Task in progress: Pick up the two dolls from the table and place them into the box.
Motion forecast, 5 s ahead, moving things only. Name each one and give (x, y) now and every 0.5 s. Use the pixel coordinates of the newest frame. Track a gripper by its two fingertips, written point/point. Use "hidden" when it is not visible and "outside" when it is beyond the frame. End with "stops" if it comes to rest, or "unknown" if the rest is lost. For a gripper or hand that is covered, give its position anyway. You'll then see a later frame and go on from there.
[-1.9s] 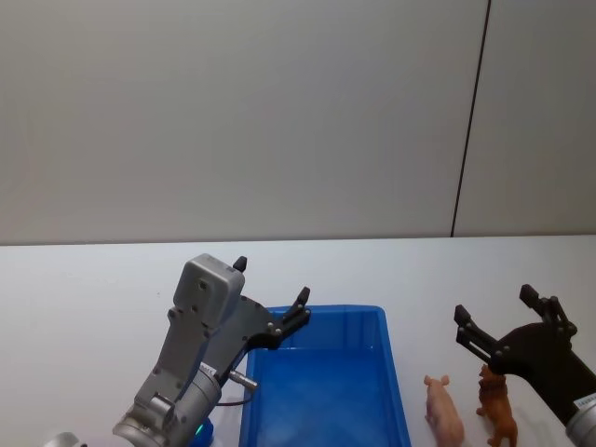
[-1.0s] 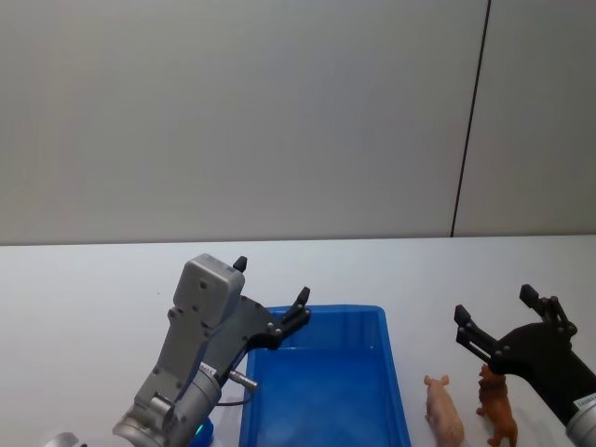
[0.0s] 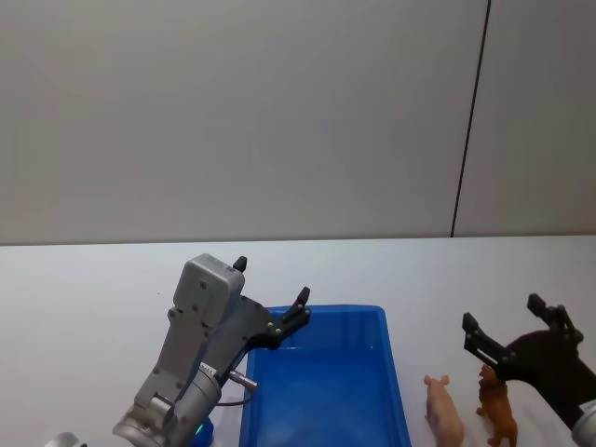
brown toy lion: (497, 407) (497, 407) (497, 407) (497, 407) (499, 405) (466, 379) (426, 348) (385, 317) (355, 343) (326, 370) (315, 381)
robot's right gripper: (467, 321)/(528, 302) (478, 357)/(539, 340) (478, 398)/(538, 382) (480, 421)/(535, 406) (488, 421)/(517, 412) (487, 398)/(505, 393) (452, 349)/(470, 342) (380, 336)/(397, 327) (333, 338)/(372, 317) (361, 338)/(415, 314) (403, 359)/(460, 337)

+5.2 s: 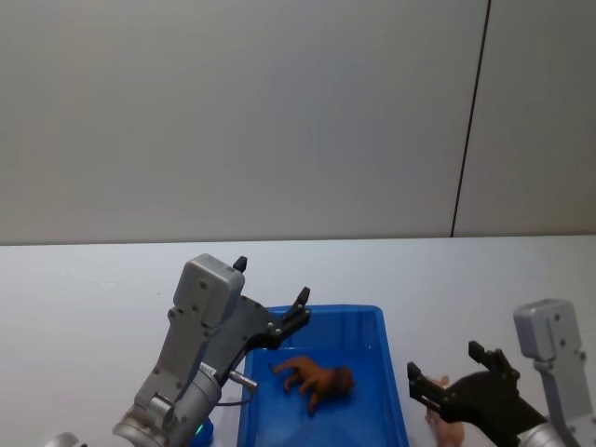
pink toy pig: (444, 413) (444, 413) (444, 413) (440, 410) (432, 382) (404, 343) (344, 373) (297, 435) stops
robot's left gripper: (242, 262)/(301, 292) (242, 262)/(301, 292) (242, 262)/(301, 292) (242, 262)/(301, 292) (242, 262)/(301, 292) (242, 262)/(301, 292) (242, 262)/(301, 292) (242, 262)/(301, 292) (242, 262)/(301, 292) (234, 268)/(294, 296) (194, 298)/(254, 320)
robot's right gripper: (411, 370)/(468, 349) (420, 401)/(478, 379) (421, 428)/(476, 406) (426, 430)/(457, 416) (427, 403)/(449, 394) (396, 351)/(419, 342) (345, 348)/(379, 334) (347, 352)/(403, 332) (409, 347)/(470, 332) (440, 348)/(503, 334) (448, 348)/(512, 334)

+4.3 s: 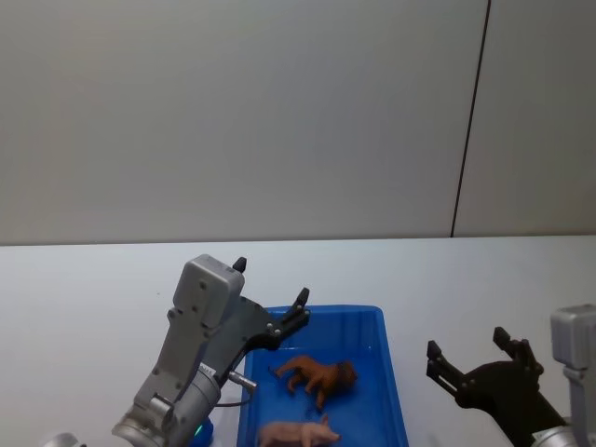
round blue toy: (194, 427) (194, 427) (194, 427) (194, 427) (194, 427) (194, 422) (194, 409) (208, 384) (243, 339) (276, 378) (302, 409)
robot's left gripper: (241, 263)/(301, 293) (213, 282)/(273, 307) (170, 325)/(230, 344) (148, 365)/(207, 380) (150, 390)/(207, 405) (170, 404)/(208, 415) (182, 406)/(197, 411) (194, 365)/(205, 369) (241, 323)/(247, 326) (288, 305)/(314, 321) (297, 295)/(345, 329)
robot's right gripper: (431, 348)/(493, 333) (446, 348)/(510, 334) (450, 348)/(515, 335) stops

